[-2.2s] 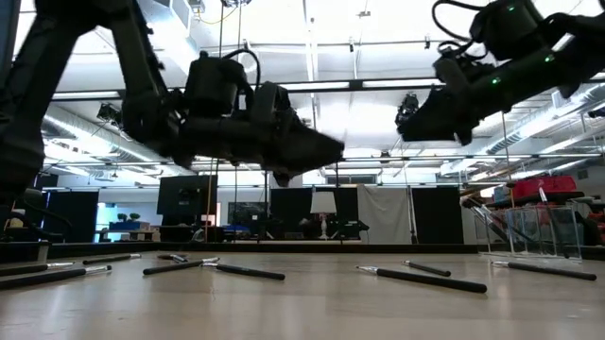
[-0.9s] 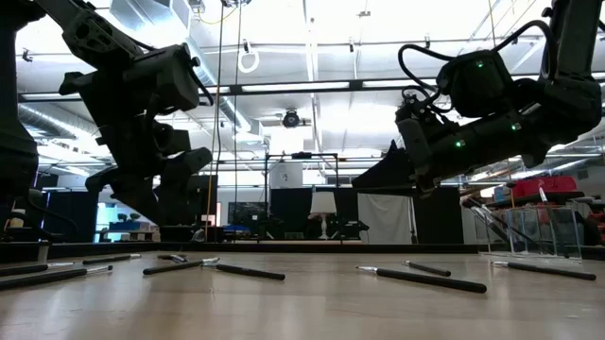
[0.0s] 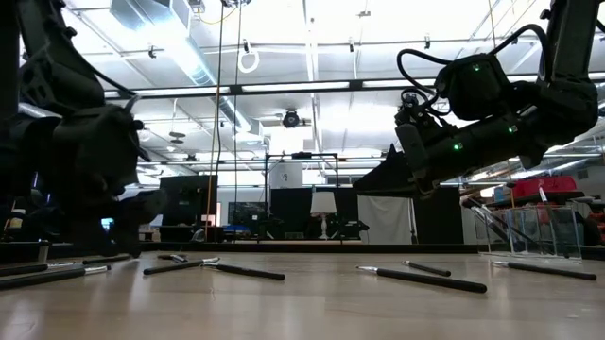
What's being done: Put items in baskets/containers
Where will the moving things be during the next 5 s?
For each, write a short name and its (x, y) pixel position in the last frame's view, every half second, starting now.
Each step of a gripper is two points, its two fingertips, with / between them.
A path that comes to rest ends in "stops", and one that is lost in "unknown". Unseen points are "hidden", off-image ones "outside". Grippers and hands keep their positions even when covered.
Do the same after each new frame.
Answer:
black makeup brush: (112, 259) (106, 259) (112, 237) (164, 203) (217, 170) (261, 143) (276, 146) (349, 152) (466, 163) (498, 188) (530, 212)
left gripper: (138, 256)/(106, 255) (130, 259)/(121, 259) (147, 240)/(139, 239) (195, 199)/(189, 200) (243, 158)/(238, 161) (281, 125)/(278, 130) (281, 129)/(278, 135) (280, 143)/(275, 152) (281, 147)/(274, 158) stops
right gripper: (353, 185)/(358, 195) (352, 184)/(357, 193) (349, 174)/(354, 182) (323, 153)/(328, 163) (298, 132)/(301, 145) (277, 116)/(280, 129) (282, 120)/(285, 128) (344, 130)/(348, 136) (451, 139)/(457, 142) (479, 161)/(485, 165) (508, 184)/(514, 187)

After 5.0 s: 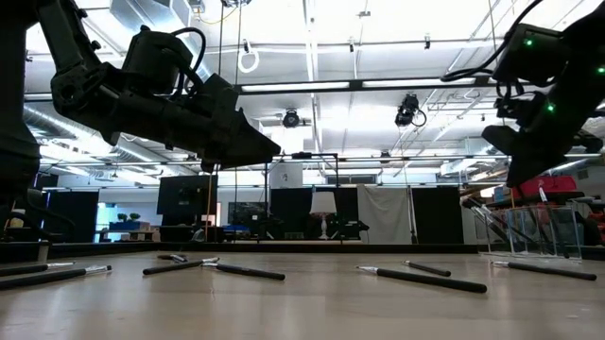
black makeup brush: (530, 212) (536, 224) (531, 226) stops
black makeup brush: (172, 258) (172, 258) (172, 258) (172, 258) (172, 258) (172, 258) (172, 258) (172, 258) (174, 258) (175, 259) (217, 236)
left gripper: (281, 148)/(274, 160) (281, 148)/(274, 160) (281, 148)/(274, 160) (280, 151)/(272, 162) (257, 187)/(244, 200) (214, 200)/(199, 209) (181, 189)/(165, 193) (176, 230)/(156, 234) (178, 243)/(164, 245) (180, 256)/(172, 257) (222, 236)/(216, 237)
right gripper: (508, 184)/(514, 187) (507, 192)/(514, 195) (492, 173)/(504, 177) (429, 112)/(435, 122) (364, 120)/(366, 133) (331, 159)/(333, 171) (330, 166)/(332, 178) (340, 180)/(343, 190) (350, 190)/(354, 198) (360, 199)/(365, 205) (361, 201)/(365, 209)

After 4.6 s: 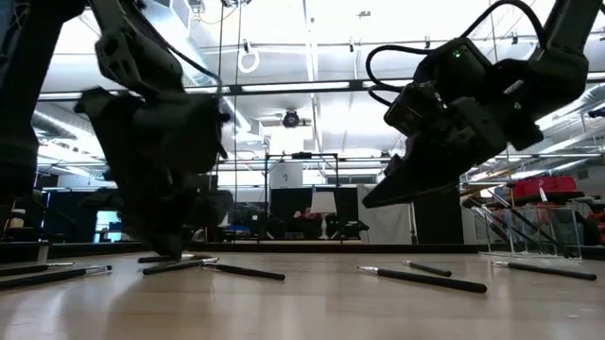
black makeup brush: (175, 259) (228, 231) (281, 203) (335, 175) (345, 145) (368, 138) (399, 146) (430, 154) (455, 170) (475, 193) (495, 216)
left gripper: (181, 259)/(174, 259) (233, 230)/(227, 232) (285, 202)/(280, 205) (337, 174)/(333, 178) (350, 142)/(346, 147) (354, 133)/(351, 138) (353, 139)/(349, 144) (351, 145)/(348, 150) stops
right gripper: (362, 201)/(367, 207) (361, 201)/(365, 209) (360, 201)/(363, 212) (358, 200)/(361, 214) (360, 143)/(364, 156) (377, 124)/(382, 136) (403, 131)/(408, 140) (429, 138)/(434, 144) (449, 154)/(454, 159) (464, 177)/(471, 182) (480, 199)/(488, 205)

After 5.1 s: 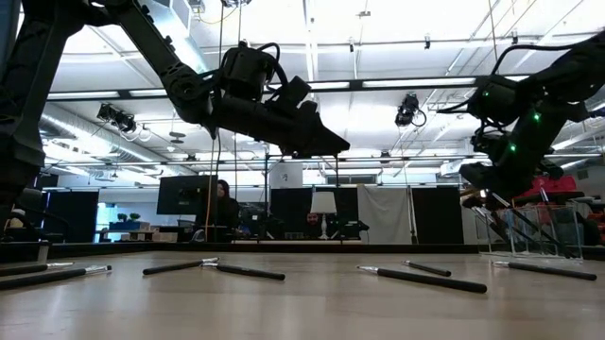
black makeup brush: (181, 266) (181, 266) (181, 266) (181, 266) (181, 266) (181, 266) (167, 263) (181, 263) (178, 247) (222, 167) (258, 102)
left gripper: (350, 144)/(346, 149) (350, 144)/(346, 149) (349, 146)/(346, 151) (338, 158)/(333, 163) (286, 190)/(276, 192) (235, 222)/(219, 220) (212, 261)/(204, 264) (216, 260)/(209, 264) (213, 246)/(205, 250) (251, 155)/(247, 162) (281, 82)/(280, 90)
right gripper: (483, 204)/(492, 210) (474, 187)/(484, 191) (455, 165)/(465, 167) (408, 128)/(413, 135) (393, 129)/(397, 137) (378, 130)/(381, 140) (371, 125)/(372, 136) (370, 121)/(372, 133) (373, 120)/(375, 132) (324, 107)/(329, 123) (284, 93)/(292, 111)

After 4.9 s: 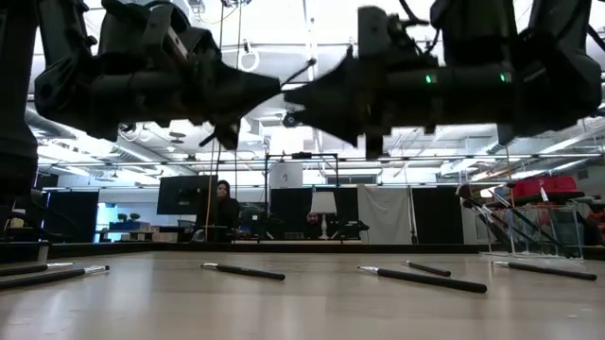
black makeup brush: (258, 102) (257, 101) (256, 101) (322, 118) (461, 139) (507, 140) (507, 173) (507, 191) (509, 203) (510, 215) (507, 223)
left gripper: (281, 82)/(280, 91) (280, 80)/(280, 90) (280, 79)/(280, 90) (283, 98)/(284, 116) (283, 103)/(285, 125) (284, 107)/(285, 128) (285, 108)/(285, 128) (285, 107)/(284, 128) stops
right gripper: (284, 96)/(292, 115) (284, 78)/(291, 93) (284, 65)/(290, 76) (330, 83)/(337, 92) (453, 101)/(460, 109) (495, 108)/(502, 112) (487, 146)/(494, 149) (483, 165)/(490, 166) (482, 176)/(489, 177) (480, 187)/(487, 188) (476, 189)/(486, 188)

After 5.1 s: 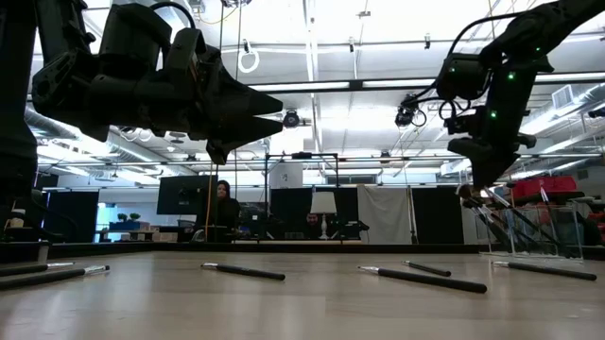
black makeup brush: (32, 269) (32, 269) (32, 269) (32, 269) (32, 269) (32, 269) (39, 269) (76, 266) (113, 264) (260, 303) hidden
left gripper: (283, 104)/(283, 127) (284, 107)/(283, 128) (285, 117)/(284, 135) (259, 172)/(255, 191) (155, 232)/(146, 244) outside (21, 262)/(10, 264) (68, 235)/(60, 237) (116, 207)/(110, 211) (148, 197)/(142, 203) (167, 189)/(161, 196)
right gripper: (475, 189)/(486, 188) (436, 142)/(448, 147) (362, 115)/(371, 126) (303, 162)/(312, 174) (287, 180)/(295, 191) (285, 178)/(294, 189) (285, 176)/(294, 187) (289, 165)/(296, 176) (293, 155)/(298, 166) (291, 150)/(299, 164) outside

